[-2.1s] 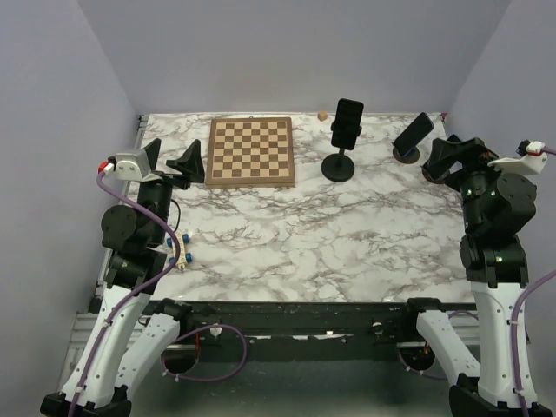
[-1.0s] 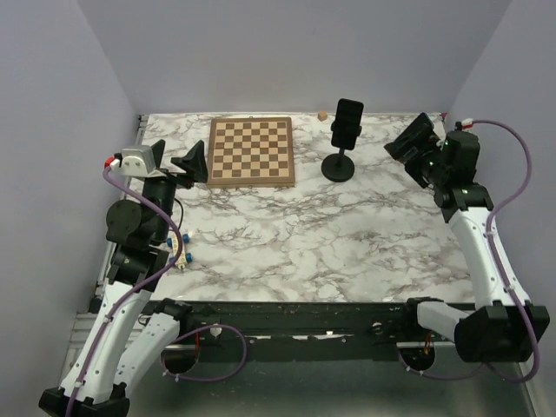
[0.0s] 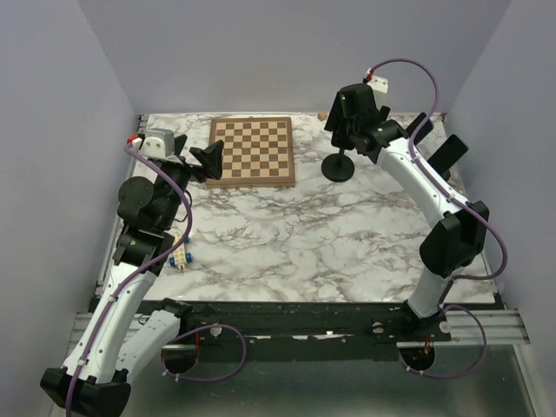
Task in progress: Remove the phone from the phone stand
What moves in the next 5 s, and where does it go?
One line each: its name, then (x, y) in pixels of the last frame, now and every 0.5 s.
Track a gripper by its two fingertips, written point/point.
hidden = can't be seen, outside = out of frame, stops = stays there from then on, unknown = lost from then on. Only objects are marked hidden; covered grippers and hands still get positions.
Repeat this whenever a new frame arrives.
black smartphone: (347, 124) (347, 124) (347, 125) (346, 131) (342, 153) (322, 168) (319, 171) (319, 171) (318, 172) (312, 170) (311, 169)
black clamp phone stand with round base: (341, 154) (341, 154) (341, 154) (340, 159) (335, 179) (316, 192) (313, 195) stops
robot's left gripper: (187, 135)/(221, 140) (185, 134)/(219, 139) (188, 135)/(221, 139) (194, 136)/(226, 140) (215, 133)/(241, 138) (261, 156)/(272, 156) (288, 176)/(294, 175) (300, 184)/(307, 187) (299, 183)/(307, 186) (288, 178)/(298, 180) (259, 163)/(273, 164)
robot's right gripper: (335, 122)/(363, 131) (334, 113)/(362, 121) (339, 113)/(364, 119) (338, 120)/(362, 123) (331, 143)/(355, 145) (308, 159)/(332, 159) (306, 162)/(330, 163) (306, 162)/(330, 163) (303, 164)/(330, 165) (297, 160)/(328, 164) (301, 161)/(330, 169)

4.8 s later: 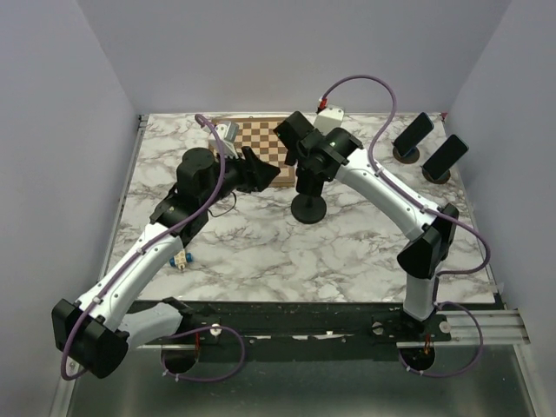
black smartphone: (311, 169) (311, 169) (311, 169) (311, 169) (313, 174) (318, 175) (320, 176) (318, 177) stops
black clamp phone stand with round base: (310, 195) (310, 195) (310, 195) (310, 195) (310, 197) (312, 199) (311, 200) (308, 202) stops
robot's left gripper: (266, 166)/(279, 168) (254, 161)/(268, 162) (257, 162)/(271, 163) (258, 163)/(272, 163) (268, 167)/(287, 168) (289, 181)/(301, 181) (303, 180)/(310, 183) stops
robot's right gripper: (299, 158)/(330, 166) (302, 161)/(330, 168) (300, 153)/(330, 161) (303, 158)/(328, 163) (304, 161)/(329, 164) (310, 162)/(336, 165) (307, 166)/(332, 166) (303, 169)/(327, 168) stops

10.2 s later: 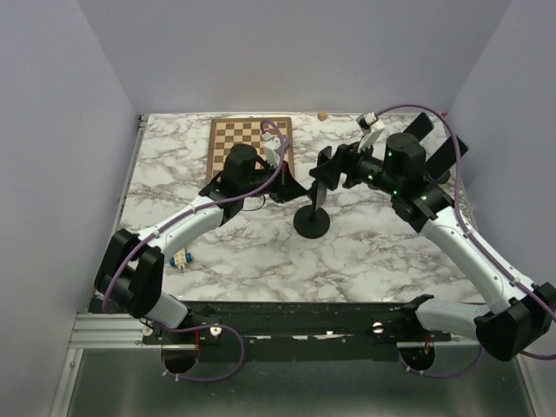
black smartphone: (322, 177) (377, 169) (380, 182) (377, 184) (363, 196) (340, 215) (320, 240) (315, 266) (314, 274) stops
black clamp phone stand with round base: (314, 208) (314, 208) (312, 208) (308, 208) (273, 205) (234, 202) stops
robot's left gripper: (307, 191)/(307, 191) (289, 175)/(304, 183) (306, 186)/(319, 193) (312, 191)/(316, 194) (260, 187)/(267, 188) (228, 187)/(234, 185) (208, 185)/(235, 178) (176, 137)/(211, 133) (173, 153)/(208, 151) (168, 150)/(203, 147) (170, 150)/(205, 147)
robot's right gripper: (312, 170)/(328, 163) (370, 152)/(395, 156) (373, 168)/(399, 172) (371, 170)/(396, 173) (357, 177)/(381, 179) (328, 204)/(351, 204) (306, 234)/(329, 234) (305, 257)/(328, 258) (303, 263)/(326, 264) (302, 264)/(324, 264) (296, 262)/(323, 261)

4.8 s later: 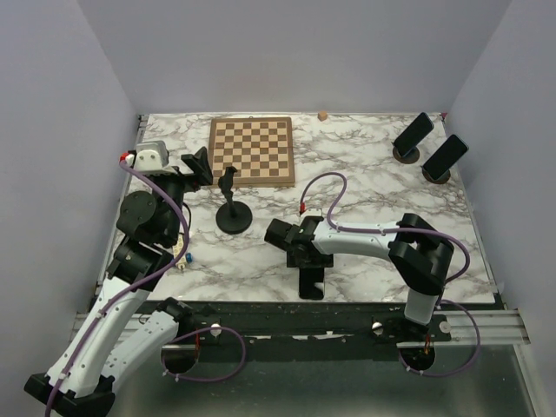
robot's left gripper: (169, 150)/(204, 147) (170, 150)/(205, 147) (174, 150)/(208, 147) (188, 151)/(220, 150) (197, 152)/(227, 152) (202, 151)/(232, 152) (205, 151)/(234, 153) (205, 152)/(234, 153) stops
robot's right gripper: (299, 263)/(324, 263) (296, 248)/(325, 247) (333, 181)/(363, 190) (402, 151)/(425, 169) (415, 125)/(436, 141) (416, 126)/(435, 143) (396, 126)/(415, 144) (402, 133)/(417, 153) (404, 130)/(419, 149) stops

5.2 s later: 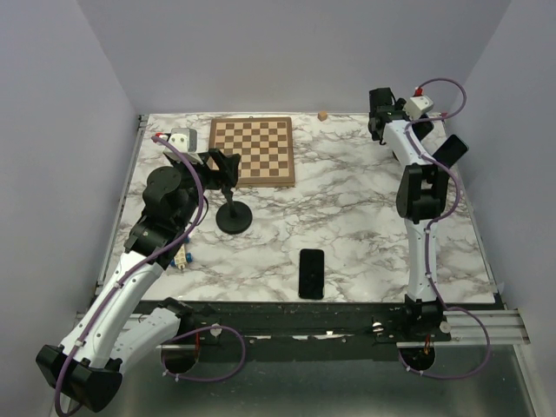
dark smartphone with blue edge: (413, 134) (413, 134) (413, 134) (412, 131) (411, 127) (371, 155) (362, 202) (351, 244) (344, 272) stops
robot's right gripper: (404, 127)/(419, 144) (405, 130)/(419, 145) (407, 130)/(418, 144) (403, 130)/(416, 143) (401, 122)/(415, 135) (366, 147)/(388, 155) (350, 201)/(371, 205) (338, 249)/(360, 253) (332, 271)/(353, 274) stops

